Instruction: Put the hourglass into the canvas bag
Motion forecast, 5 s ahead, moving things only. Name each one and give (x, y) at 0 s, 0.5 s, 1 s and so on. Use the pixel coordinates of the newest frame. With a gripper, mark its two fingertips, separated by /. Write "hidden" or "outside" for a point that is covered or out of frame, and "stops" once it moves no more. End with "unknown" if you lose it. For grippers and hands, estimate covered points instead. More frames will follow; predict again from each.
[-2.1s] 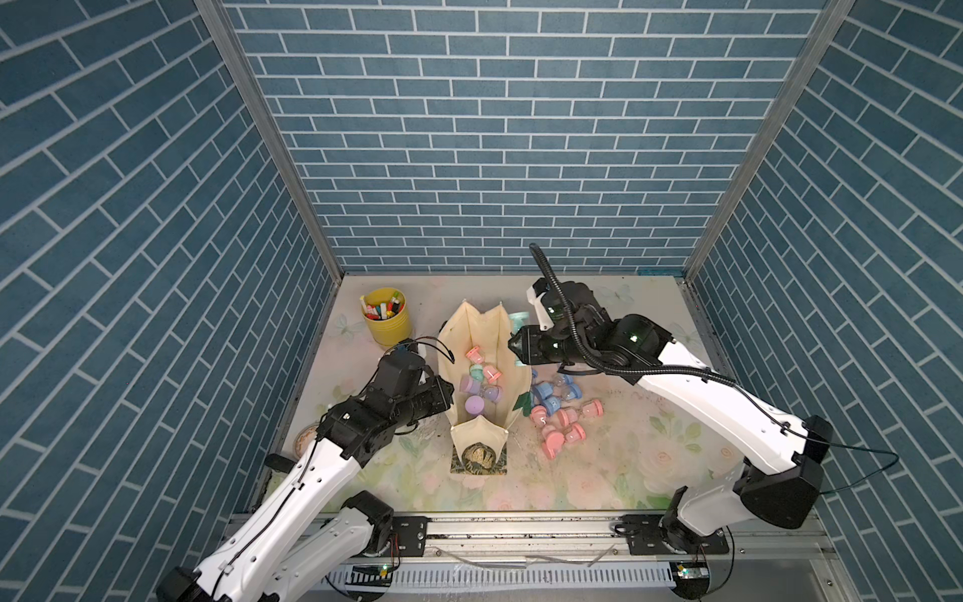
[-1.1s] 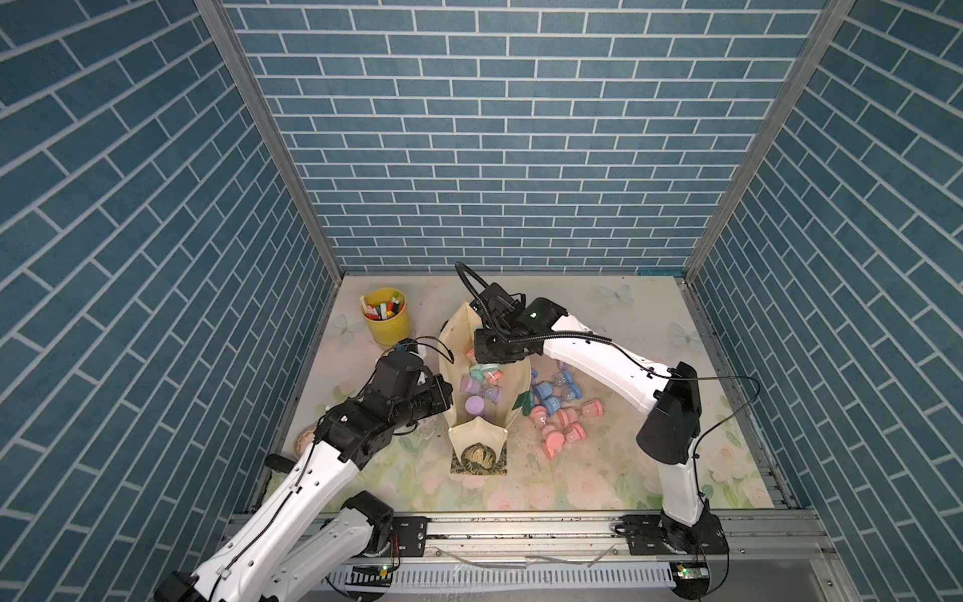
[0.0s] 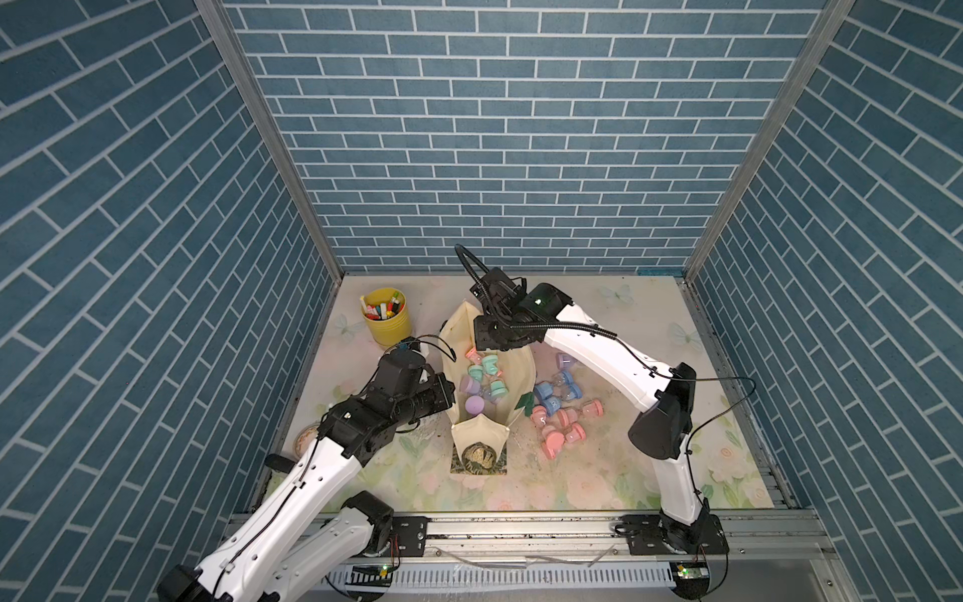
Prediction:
purple hourglass: (575, 361) (575, 361) (575, 361) (575, 361) (575, 361) (574, 362) (572, 364) (578, 357) (586, 347) (594, 338) (561, 330)
right gripper: (479, 346)/(500, 346) (539, 343)/(558, 343) (578, 355)/(594, 360) (569, 350)/(590, 359) (562, 349)/(587, 359) (560, 353)/(584, 363) (561, 360)/(581, 368) (568, 356)/(586, 362) (576, 349)/(593, 354) (584, 342)/(599, 346) (552, 340)/(568, 339)

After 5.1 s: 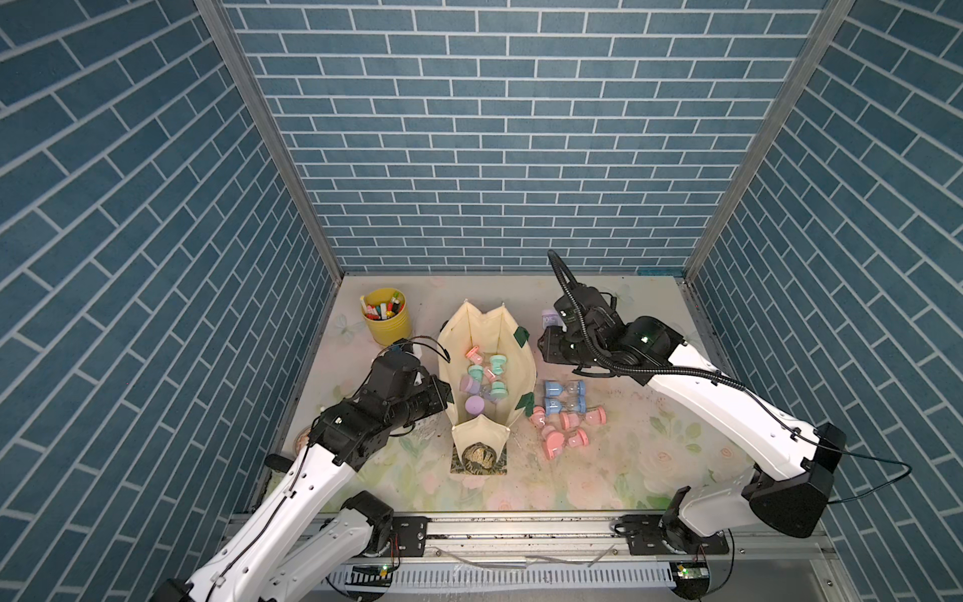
purple hourglass: (552, 328) (515, 324) (492, 334) (490, 344) (495, 353) (487, 349) (488, 360) stops
right gripper: (543, 340)/(560, 337) (506, 336)/(522, 333) (486, 345)/(501, 342) (484, 355)/(499, 350) (491, 363)/(505, 358) (483, 357)/(497, 352) (478, 359)/(497, 358) (476, 354)/(499, 354) (487, 340)/(508, 341) (553, 387)/(571, 391) (571, 416)/(591, 421)

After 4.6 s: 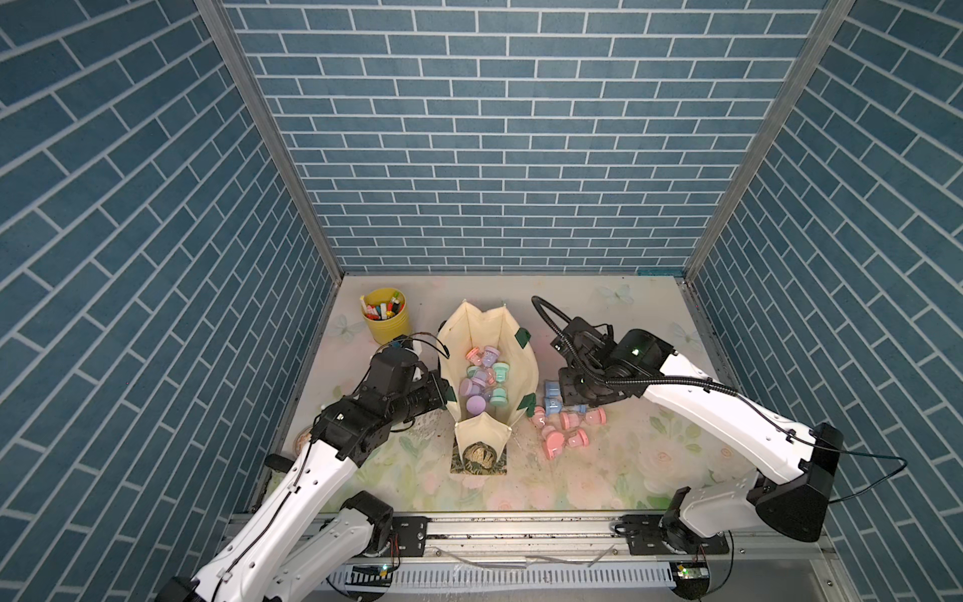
pink hourglass: (545, 423) (545, 423) (545, 423) hidden hidden (559, 418) (533, 385) (495, 351) (475, 375) (468, 391) hidden
right gripper: (563, 394)/(581, 399) (573, 420)/(592, 424) (556, 427)/(576, 431) (540, 430)/(560, 431) (540, 431)/(559, 429) (549, 419)/(567, 417) (526, 390)/(542, 387) (494, 361)/(507, 355) (467, 379)/(483, 372) (460, 400)/(476, 394) (460, 412)/(477, 408)

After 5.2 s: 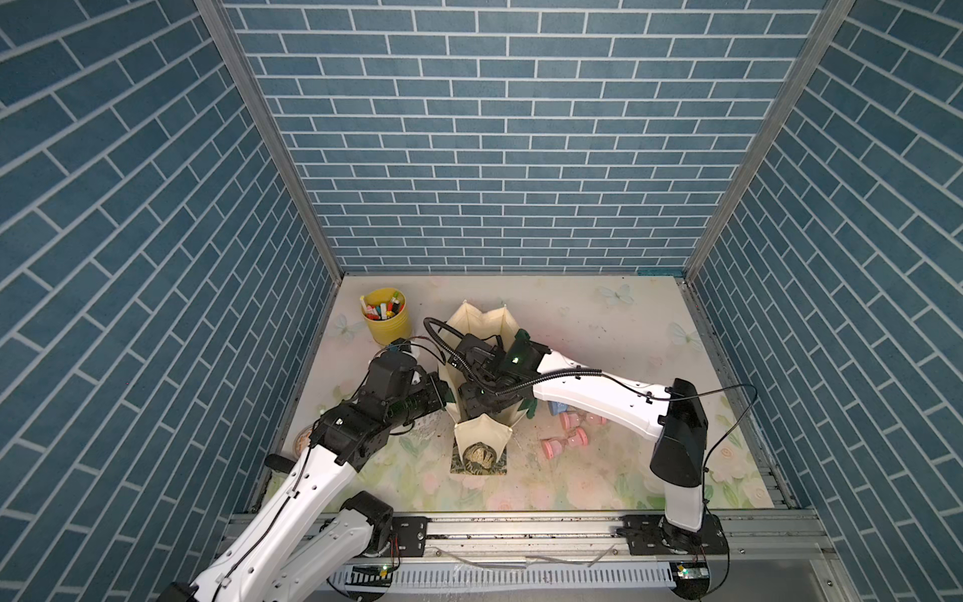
blue hourglass: hidden hidden hidden hidden hidden hidden hidden (539, 394) (546, 386) (591, 393) (632, 420)
right gripper: (460, 411)/(480, 409) (491, 382)/(511, 383) (566, 360)/(585, 364) (556, 370)/(577, 374) (547, 381)/(569, 384) (539, 390)/(561, 393) (536, 392)/(555, 395) (534, 392)/(551, 396) (537, 381)/(556, 386) (582, 390)/(602, 396) (622, 414)/(642, 423)

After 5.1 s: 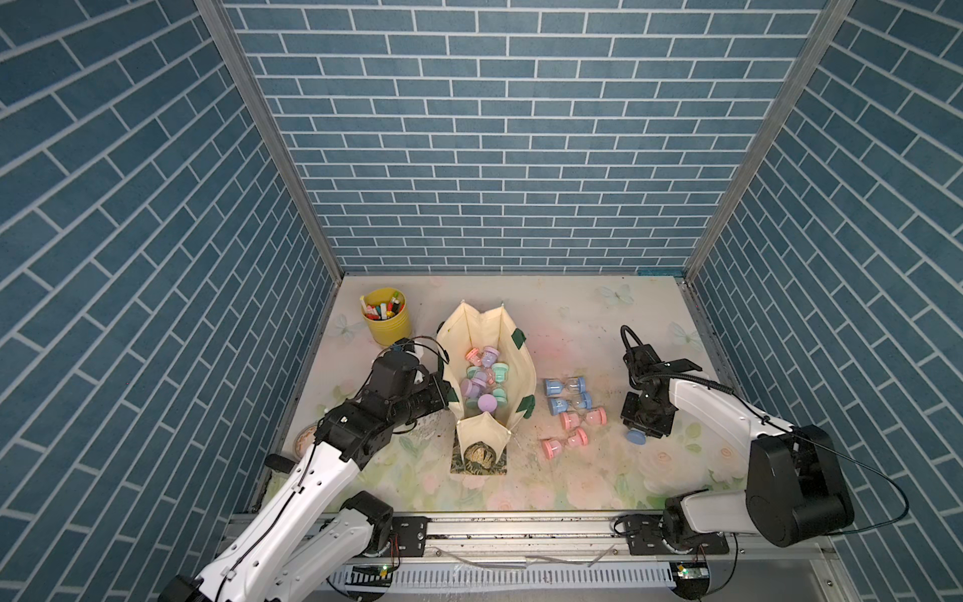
blue hourglass: (640, 426) (640, 430) (640, 430) (639, 408) (623, 355) (579, 352) (535, 350) (497, 349) hidden (498, 388) (498, 398)
right gripper: (629, 420)/(650, 429) (627, 424)/(650, 433) (627, 424)/(650, 433) (628, 406)/(649, 414) (612, 364)/(629, 365) (569, 364)/(586, 362) (527, 363)/(543, 359) (491, 363)/(506, 357) (486, 379)/(503, 375) (487, 393)/(506, 390) (486, 399)/(507, 396)

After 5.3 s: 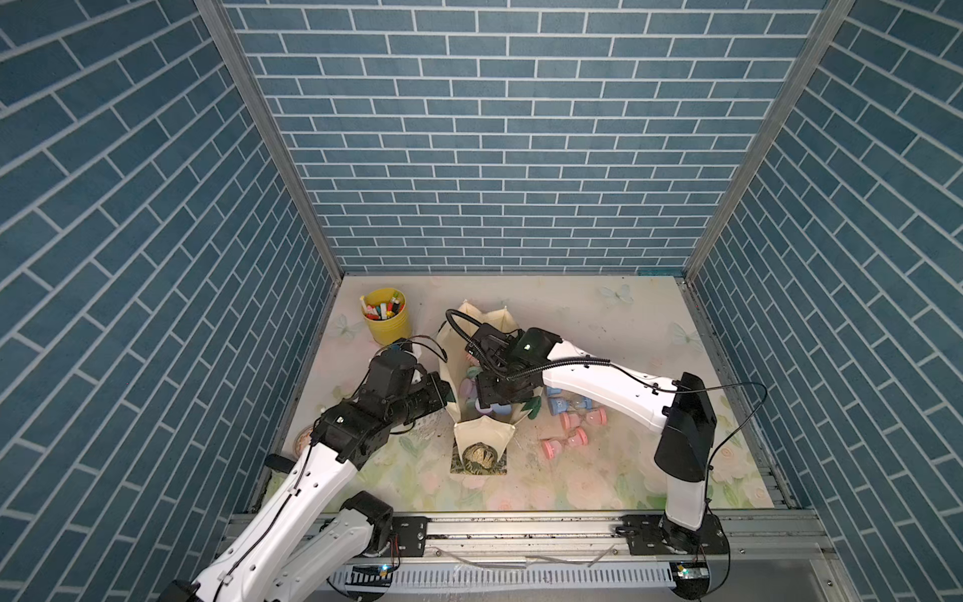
right gripper: (484, 403)/(509, 400) (511, 373)/(533, 375) (575, 372)/(595, 377) (583, 395)/(605, 401) (573, 393)/(596, 400) (562, 385)/(586, 393) (552, 380)/(576, 390) (548, 377)/(571, 387) stops

